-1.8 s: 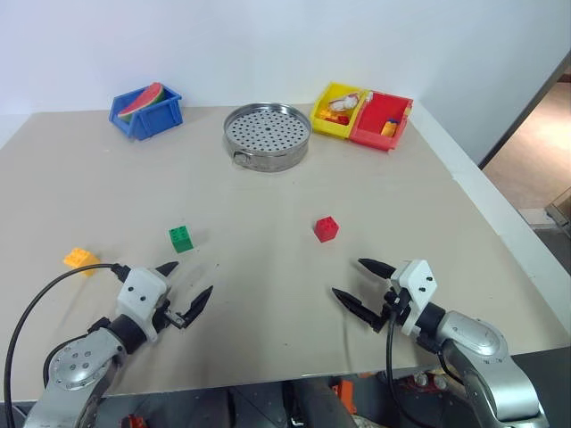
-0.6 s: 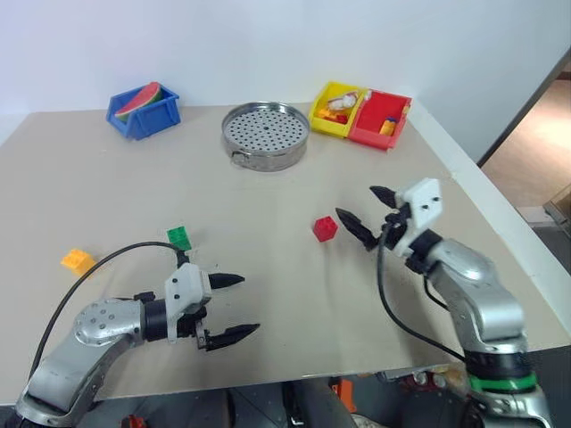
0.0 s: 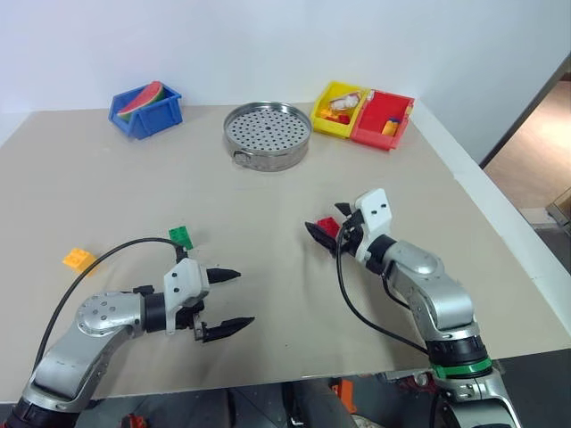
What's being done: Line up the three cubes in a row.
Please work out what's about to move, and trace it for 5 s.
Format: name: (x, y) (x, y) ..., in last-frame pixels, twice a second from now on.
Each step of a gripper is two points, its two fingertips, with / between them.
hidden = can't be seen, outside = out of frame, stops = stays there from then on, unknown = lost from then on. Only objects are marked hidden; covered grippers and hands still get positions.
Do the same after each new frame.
red toy brick: (326, 229) (326, 229) (299, 242) (285, 257) (283, 269) stops
green toy brick: (180, 239) (180, 239) (180, 239) (180, 239) (180, 239) (180, 239) (180, 239) (178, 239) (176, 238) (188, 243) (208, 251)
left gripper: (241, 275)/(255, 317) (243, 275)/(257, 318) (227, 270)/(247, 308) (214, 265)/(240, 300) (196, 253)/(228, 282) (156, 225)/(198, 240) (152, 228)/(195, 231) (156, 232)/(193, 232) (162, 236)/(191, 236) (178, 241)/(203, 245) (201, 248)/(222, 258)
right gripper: (334, 204)/(304, 222) (327, 219)/(305, 233) (299, 231)/(285, 251) (284, 245)/(276, 269) (277, 249)/(274, 280) (271, 230)/(272, 270) (273, 222)/(271, 263) (274, 217)/(272, 259) (275, 214)/(272, 256) stops

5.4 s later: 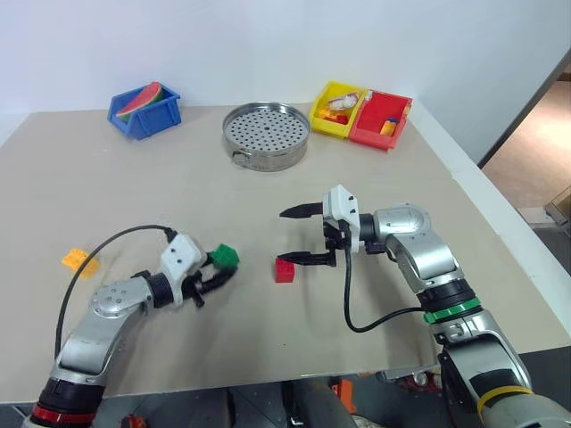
green toy brick: (224, 258) (237, 271) (244, 274) (244, 274) (242, 276) (240, 279) stops
left gripper: (220, 253)/(237, 268) (237, 264)/(246, 285) (244, 266)/(252, 288) (243, 266)/(251, 289) (242, 268)/(249, 291) (245, 263)/(247, 298) (233, 259)/(236, 300) (170, 212)/(199, 236) (78, 228)/(119, 237) (56, 238)/(97, 245) (64, 244)/(100, 252)
right gripper: (279, 215)/(277, 256) (284, 215)/(281, 257) (290, 217)/(286, 259) (290, 220)/(288, 263) (289, 225)/(289, 269) (289, 229)/(291, 274) (291, 228)/(292, 273) (292, 225)/(292, 268) (287, 222)/(289, 264) (282, 215)/(284, 258) (281, 210)/(282, 254)

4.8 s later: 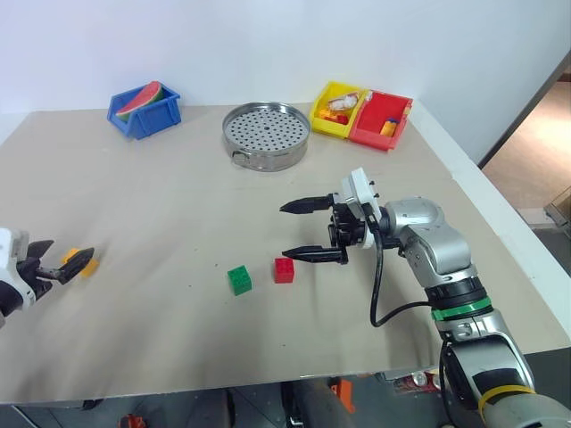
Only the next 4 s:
yellow toy brick: (80, 262) (80, 262) (87, 264) (123, 269) (168, 275) (200, 284) (194, 287) (186, 289) (188, 286)
left gripper: (54, 241)/(94, 248) (79, 249)/(110, 259) (86, 255)/(112, 261) (127, 261)/(144, 271) (179, 269)/(186, 284) (215, 279)/(216, 298) (210, 284)/(210, 302) (203, 284)/(203, 304) (206, 273)/(204, 314)
right gripper: (279, 210)/(281, 253) (283, 210)/(284, 254) (285, 214)/(285, 258) (287, 214)/(287, 257) (289, 214)/(288, 257) (290, 213)/(289, 256) (293, 217)/(291, 259) stops

